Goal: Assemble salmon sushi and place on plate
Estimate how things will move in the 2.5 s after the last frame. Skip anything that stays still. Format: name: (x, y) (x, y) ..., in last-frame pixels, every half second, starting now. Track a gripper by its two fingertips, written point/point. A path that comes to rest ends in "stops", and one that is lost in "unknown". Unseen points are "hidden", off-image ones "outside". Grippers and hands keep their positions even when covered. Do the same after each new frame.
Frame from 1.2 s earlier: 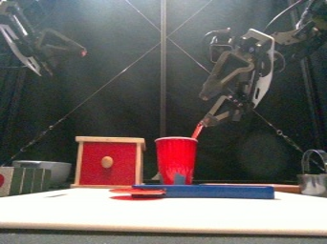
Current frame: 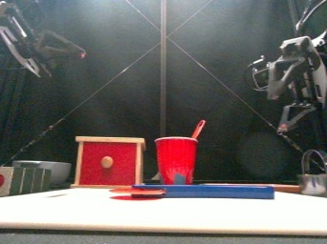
small metal bucket with handle: (314, 179) (314, 179) (315, 180) (305, 178) (279, 173) (253, 168)
right gripper: (272, 99)/(280, 131) (293, 128)/(316, 148) (307, 153)/(322, 159) (304, 167)/(314, 164) (275, 165)/(285, 163) (247, 164)/(257, 161)

